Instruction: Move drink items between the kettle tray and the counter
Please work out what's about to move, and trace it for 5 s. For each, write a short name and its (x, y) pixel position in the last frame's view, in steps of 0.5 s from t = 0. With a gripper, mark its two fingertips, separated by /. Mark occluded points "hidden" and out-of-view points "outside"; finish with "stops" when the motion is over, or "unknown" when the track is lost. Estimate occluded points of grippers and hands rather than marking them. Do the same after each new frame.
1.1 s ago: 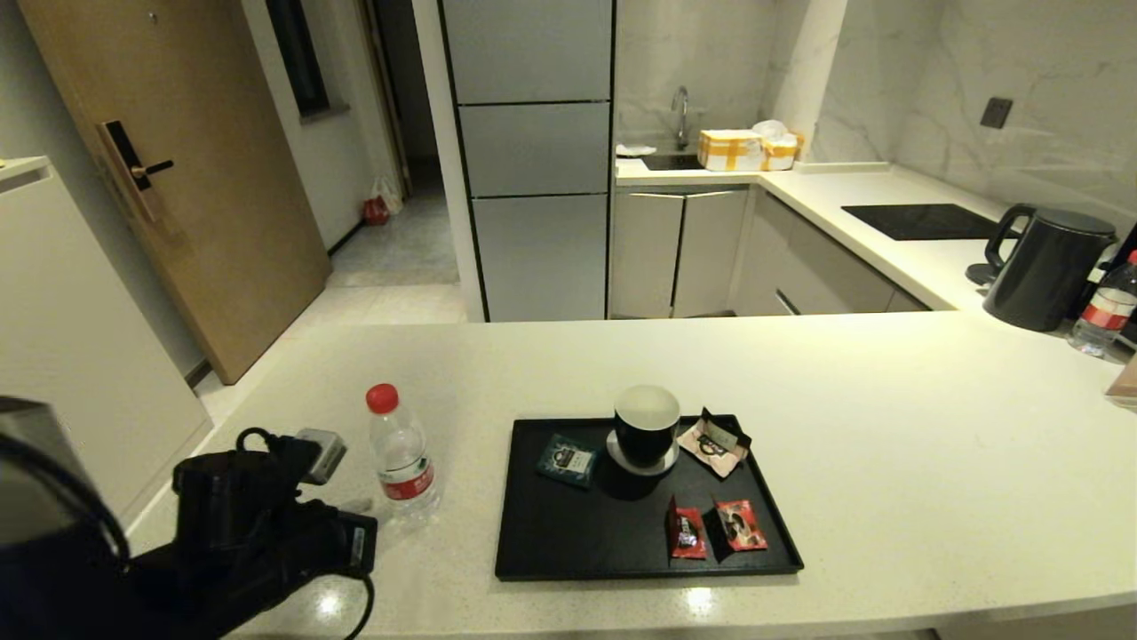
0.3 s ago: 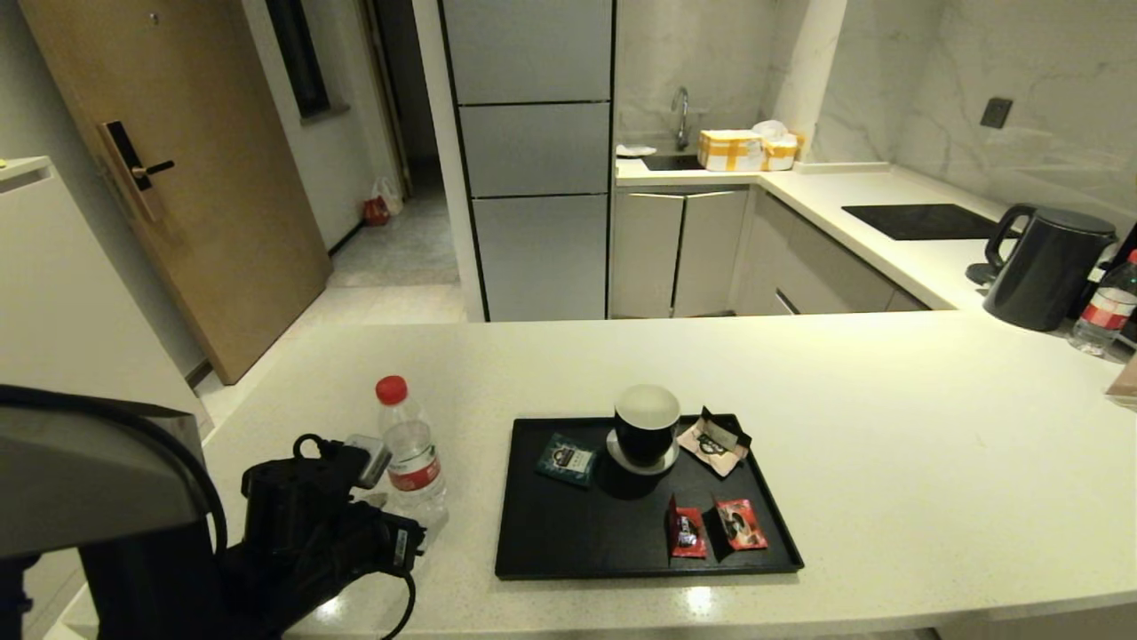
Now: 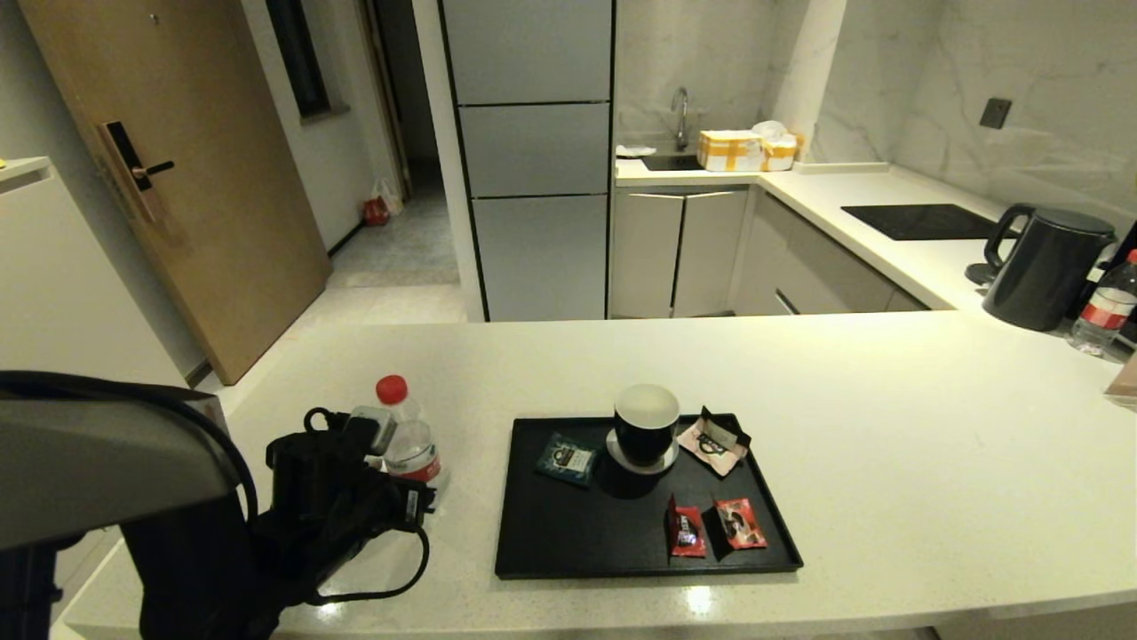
clear water bottle with red cap: (410, 455) (414, 450) (421, 448) (494, 425) (525, 428) (535, 444) (545, 460) (544, 469) stops
robot's left gripper: (372, 469)/(440, 482) (382, 459)/(444, 473) (405, 465)/(440, 474) (468, 448)/(505, 459) (549, 474)/(588, 490) (535, 477)/(570, 490) (524, 492)/(559, 505) (519, 506)/(553, 522) (518, 513)/(552, 531) (510, 522)/(550, 544) (496, 522)/(556, 555)

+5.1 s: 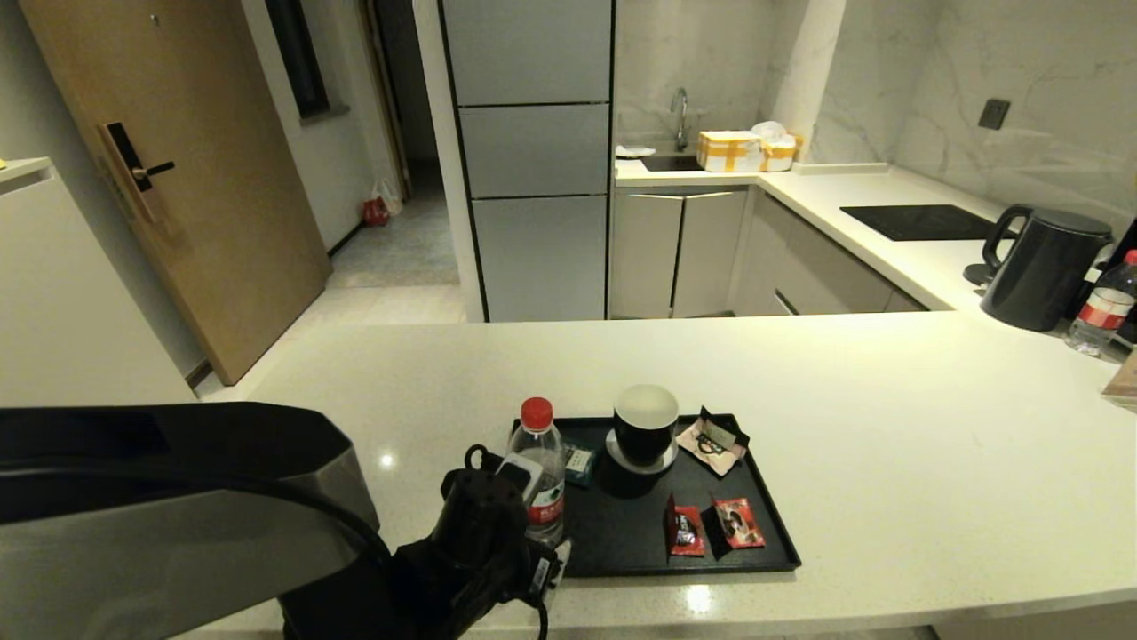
robot's left gripper: (496, 518)/(559, 552) (481, 530)/(552, 569) (446, 514)/(522, 549) (350, 488)/(365, 490) (37, 485)/(44, 484) outside outside outside outside outside outside

